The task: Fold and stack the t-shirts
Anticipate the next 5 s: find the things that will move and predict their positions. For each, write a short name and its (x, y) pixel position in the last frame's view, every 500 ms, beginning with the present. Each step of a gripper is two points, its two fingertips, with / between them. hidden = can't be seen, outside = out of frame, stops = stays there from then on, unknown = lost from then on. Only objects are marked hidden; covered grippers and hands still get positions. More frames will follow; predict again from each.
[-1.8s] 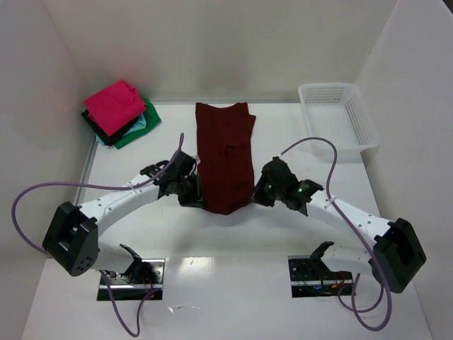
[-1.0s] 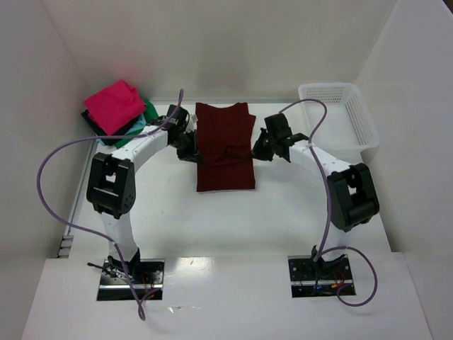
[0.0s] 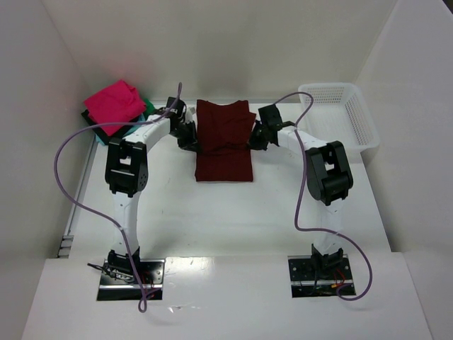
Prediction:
dark red t-shirt: (224, 141) (225, 141) (225, 141) (225, 141) (225, 141) (225, 141) (225, 141) (225, 141) (225, 141) (225, 141) (226, 153)
robot's left gripper: (200, 152)/(201, 151) (189, 147)/(203, 143) (200, 148)/(201, 148) (206, 163)/(207, 163) (204, 144)/(206, 144) (188, 140)/(205, 136) (187, 177)/(204, 173) (189, 180)/(204, 176) (195, 180)/(201, 178) (200, 180)/(200, 180) (197, 196)/(197, 196)
robot's right gripper: (247, 147)/(247, 147) (245, 139)/(256, 145) (248, 142)/(248, 142) (241, 157)/(241, 157) (242, 143)/(242, 143) (248, 133)/(260, 138) (250, 173)/(262, 177) (246, 177)/(256, 180) (249, 177)/(251, 178) (250, 179)/(250, 179) (250, 200)/(250, 200)

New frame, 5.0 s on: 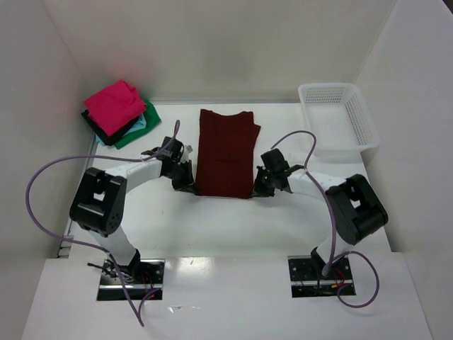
dark red t-shirt: (226, 154) (225, 175) (223, 183) (227, 175) (225, 166) (225, 165) (225, 164) (225, 164) (225, 164) stops
robot's left gripper: (197, 192)/(197, 192) (192, 205)/(192, 205) (192, 186)/(192, 186) (194, 151)/(194, 151) (195, 142)/(195, 142) (181, 142)/(197, 137) (201, 132)/(201, 132) (203, 144)/(203, 144) (196, 147)/(204, 144) (177, 146)/(196, 140) (181, 174)/(198, 166)
robot's right gripper: (250, 194)/(250, 194) (253, 206)/(253, 206) (255, 187)/(255, 187) (256, 152)/(256, 152) (250, 138)/(250, 138) (244, 134)/(260, 142) (249, 127)/(249, 127) (244, 138)/(244, 138) (241, 122)/(244, 124) (253, 119)/(253, 119) (236, 155)/(236, 155)

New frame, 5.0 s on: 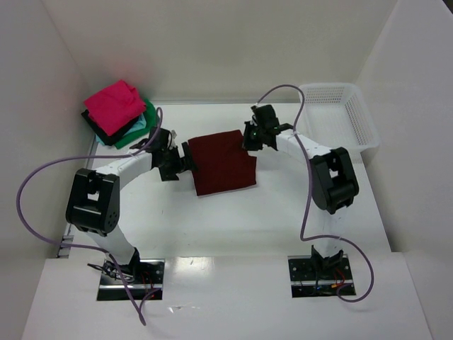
dark red t-shirt: (222, 163) (222, 163) (222, 162) (223, 162) (215, 155) (177, 120) (153, 100) (121, 93) (111, 95) (115, 102) (116, 103)
robot's left gripper: (179, 178)/(197, 170) (184, 173)/(201, 164) (200, 167)/(214, 157) (208, 166)/(208, 166) (194, 140)/(194, 140) (163, 99)/(163, 99) (136, 85)/(136, 85) (96, 78)/(96, 78) (80, 90)/(94, 76) (76, 92)/(92, 78) (110, 66)/(112, 64)
robot's right gripper: (239, 148)/(239, 148) (238, 157)/(238, 157) (238, 162)/(238, 162) (236, 161)/(236, 161) (235, 140)/(252, 145) (248, 123)/(265, 129) (248, 126)/(265, 133) (246, 129)/(263, 137) (245, 129)/(263, 137) (246, 129)/(264, 137) (250, 125)/(267, 132)

